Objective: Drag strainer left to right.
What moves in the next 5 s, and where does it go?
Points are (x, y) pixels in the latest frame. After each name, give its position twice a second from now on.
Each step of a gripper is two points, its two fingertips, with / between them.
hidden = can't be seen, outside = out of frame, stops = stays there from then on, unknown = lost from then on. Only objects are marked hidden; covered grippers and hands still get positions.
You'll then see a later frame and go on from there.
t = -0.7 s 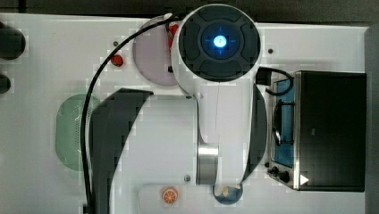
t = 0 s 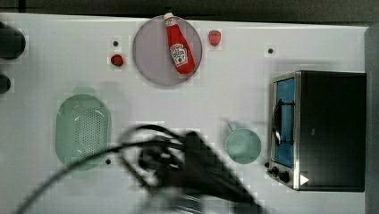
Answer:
green oval strainer: (83, 132) (83, 132) (83, 132) (83, 132) (85, 133) (88, 133) (96, 133) (123, 130) (149, 128) (175, 126) (196, 127)
gripper: (199, 187)/(163, 147) (99, 157)/(75, 129) (77, 170)/(65, 143) (71, 155)/(66, 128) (101, 158)/(102, 134) (103, 150)/(104, 126) (116, 146)/(117, 123) (135, 144)/(138, 121) (165, 139)/(167, 116) (190, 139)/(192, 116) (208, 140)/(209, 117)

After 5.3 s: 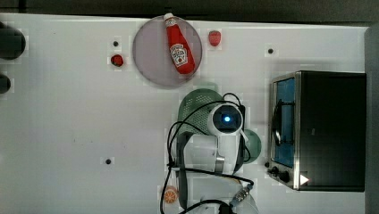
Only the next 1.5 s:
gripper: (217, 140)/(219, 117) (216, 145)/(211, 122) (224, 127)/(208, 97) (228, 165)/(203, 127)

